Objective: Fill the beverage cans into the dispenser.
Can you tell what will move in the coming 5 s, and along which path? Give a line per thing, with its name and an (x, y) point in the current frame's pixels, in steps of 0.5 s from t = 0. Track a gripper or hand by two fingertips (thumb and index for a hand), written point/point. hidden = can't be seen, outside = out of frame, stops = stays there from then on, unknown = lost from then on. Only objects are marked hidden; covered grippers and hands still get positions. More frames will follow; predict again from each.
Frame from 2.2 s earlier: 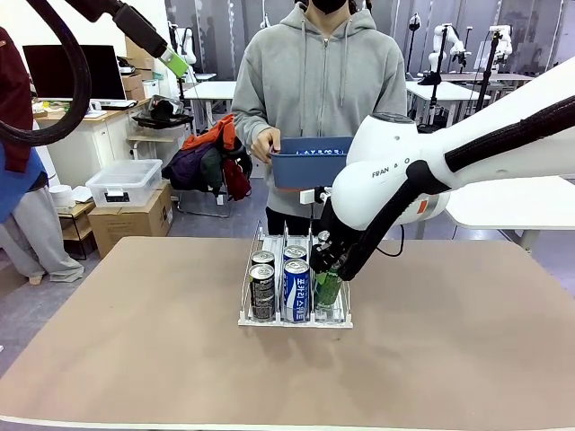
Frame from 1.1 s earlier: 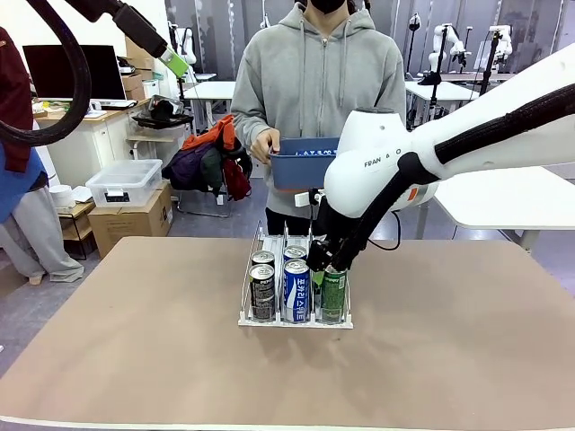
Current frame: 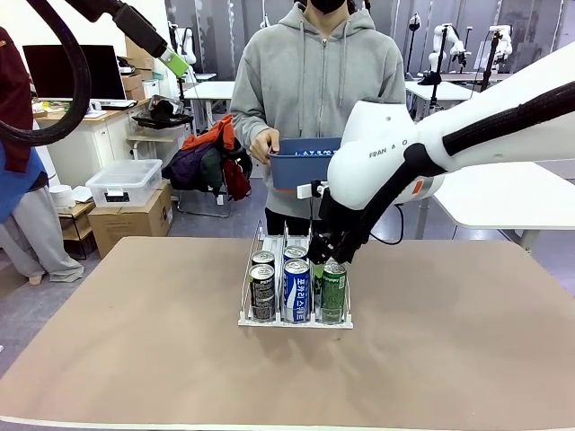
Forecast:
blue Pocari Sweat can: (320, 158) (320, 157) (320, 157) (320, 157) (320, 156) (321, 155) (321, 155) (321, 156) (321, 156) (319, 156) (300, 150)
right gripper: (317, 275)/(342, 267) (347, 211)/(367, 205) (387, 149)/(399, 145) (416, 93)/(421, 91) (418, 87)/(421, 84) stops
hand on the left: (276, 151)/(269, 156) (276, 150)/(269, 155) (276, 150)/(269, 155) (276, 150)/(269, 155) (276, 149)/(269, 154) (276, 148)/(269, 154) (277, 147)/(269, 154) (277, 148)/(270, 154) (277, 149)/(270, 154) (279, 145)/(267, 148) (274, 136)/(253, 139)
hand on the right: outside outside (373, 149)/(377, 165) (373, 149)/(377, 165) (372, 148)/(377, 163) (372, 147)/(377, 163) (373, 147)/(377, 163) (374, 148)/(378, 163) (373, 149)/(378, 164) (369, 146)/(377, 163) (363, 140)/(375, 159)

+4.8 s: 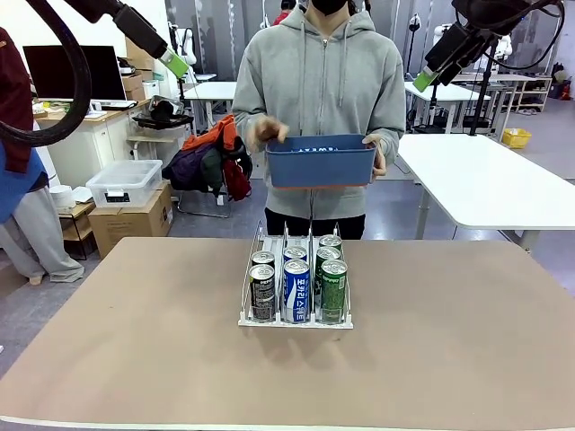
blue Pocari Sweat can: (317, 155) (275, 142) (232, 128) (199, 117) (203, 116) (208, 117) (213, 118) (218, 119) (214, 119) (210, 120) (208, 121)
left gripper: (183, 73)/(186, 69) (183, 73)/(186, 69) (183, 73)/(186, 69) (183, 73)/(186, 69) (183, 73)/(186, 69) (185, 81)/(188, 76) (187, 91)/(190, 85) (190, 101)/(192, 94) (196, 112)/(199, 105) (204, 118)/(207, 111) (208, 120)/(210, 113)
hand on the left: (282, 139)/(264, 139) (262, 131)/(236, 139) (241, 123)/(208, 139) (225, 116)/(187, 138) (229, 114)/(191, 138) (234, 115)/(196, 139) (238, 116)/(201, 139) (243, 118)/(206, 140) (240, 120)/(201, 142) (237, 120)/(197, 141) (235, 120)/(195, 140)

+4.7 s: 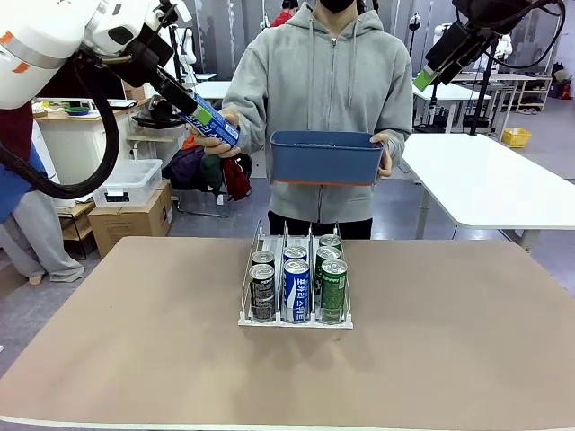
black Pepsi can: (314, 154) (315, 155) (315, 155) (315, 155) (315, 156) (315, 156) (314, 156) (309, 155) (298, 154) (296, 155) (307, 155)
blue plastic bin: (326, 157) (326, 157) (327, 157) (327, 157) (327, 158) (326, 159) (325, 158) (319, 157) (309, 157) (307, 156) (318, 156)
hand on the left: (235, 119)/(195, 140) (235, 120)/(195, 140) (235, 120)/(195, 141) (235, 121)/(195, 141) (233, 123)/(194, 143) (231, 124)/(193, 144) (231, 125)/(192, 145) (236, 109)/(190, 157) (239, 122)/(225, 166) (246, 134)/(255, 169) (260, 131)/(265, 164)
hand on the right: (370, 139)/(382, 159) (370, 139)/(382, 159) (371, 139)/(382, 159) (371, 139)/(383, 159) (371, 140)/(382, 159) (370, 140)/(382, 160) (369, 140)/(381, 160) (364, 138)/(375, 159) (352, 137)/(365, 158) (350, 136)/(362, 157) (362, 136)/(373, 156)

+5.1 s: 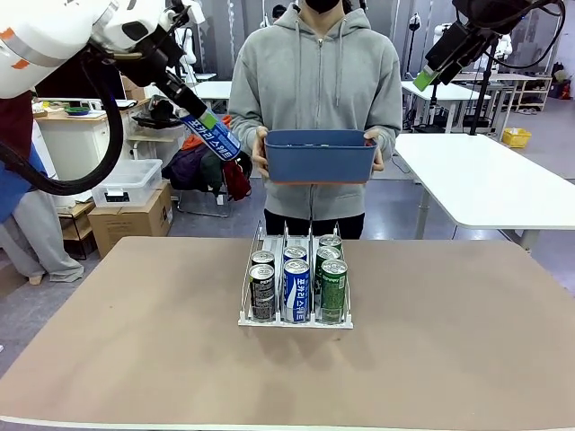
blue Pocari Sweat can: (209, 131) (226, 163) (244, 187) (262, 211) (276, 240) (284, 271) (289, 284) (291, 290) (292, 294) (291, 297) (291, 292)
left gripper: (213, 125)/(211, 123) (229, 154)/(223, 153) (248, 179)/(240, 177) (267, 205)/(257, 202) (283, 236)/(271, 231) (293, 271)/(279, 264) (298, 285)/(283, 276) (300, 292)/(285, 282) (301, 296)/(286, 286) (299, 300)/(284, 289) (298, 292)/(284, 282)

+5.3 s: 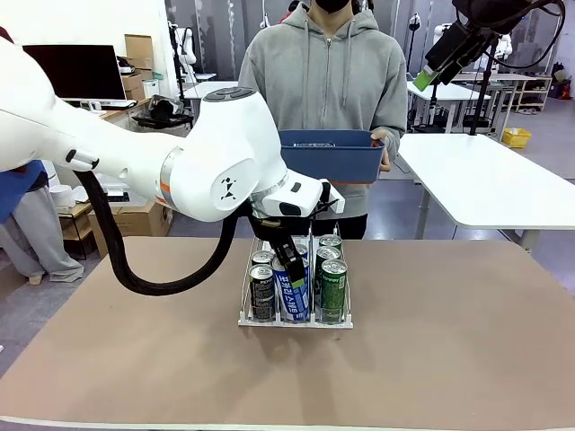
blue Pocari Sweat can: (291, 287) (291, 280) (293, 279) (299, 280) (300, 278) (301, 278) (301, 279) (301, 279) (299, 279) (298, 286) (300, 288)
blue Pocari Sweat can: (297, 288) (301, 281) (302, 276) (296, 272) stops
left gripper: (298, 286)/(285, 277) (299, 278)/(285, 270) (301, 279)/(288, 270) (309, 279)/(293, 271) (312, 277)/(296, 269) (313, 278)/(296, 269) (314, 278)/(296, 270) (314, 278)/(296, 270) (311, 278)/(295, 270) (310, 285)/(294, 277) (313, 286)/(296, 278)

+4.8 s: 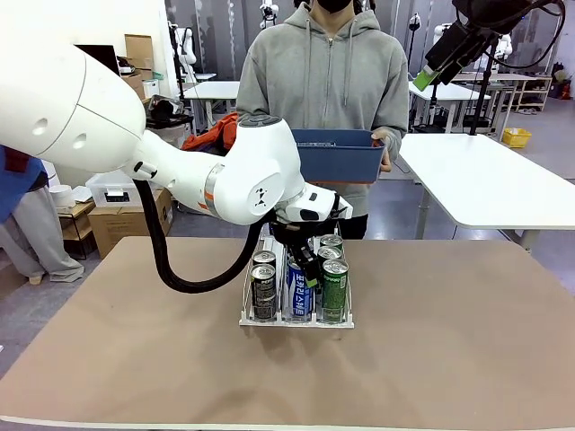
black Pepsi can: (315, 154) (315, 154) (315, 154) (314, 154) (314, 154) hidden (312, 153) (310, 152) (308, 151) (302, 135) (274, 106)
blue plastic bin: (328, 156) (328, 156) (327, 156) (326, 155) (326, 156) (326, 156) (325, 155) (323, 154) (321, 154) (318, 152) (317, 149)
left gripper: (313, 285)/(296, 277) (314, 287)/(296, 279) (318, 276)/(293, 266) (320, 274)/(291, 263) (320, 276)/(291, 264) (313, 254)/(287, 243) (273, 203)/(259, 194) (232, 147)/(227, 140) (210, 110)/(209, 104) (207, 102)/(207, 96) (208, 103)/(208, 97)
hand on the left: outside outside outside outside outside outside (275, 128)/(266, 152) (294, 127)/(289, 145) (312, 130)/(306, 142) (310, 120)/(309, 136) (274, 101)/(287, 116)
hand on the right: (372, 136)/(383, 156) (372, 136)/(383, 156) (371, 136)/(382, 156) (371, 136)/(381, 156) (370, 136)/(381, 156) (369, 136)/(381, 156) (368, 135)/(380, 156) (365, 134)/(378, 155) (363, 134)/(375, 154) (361, 135)/(372, 156) (360, 133)/(371, 154)

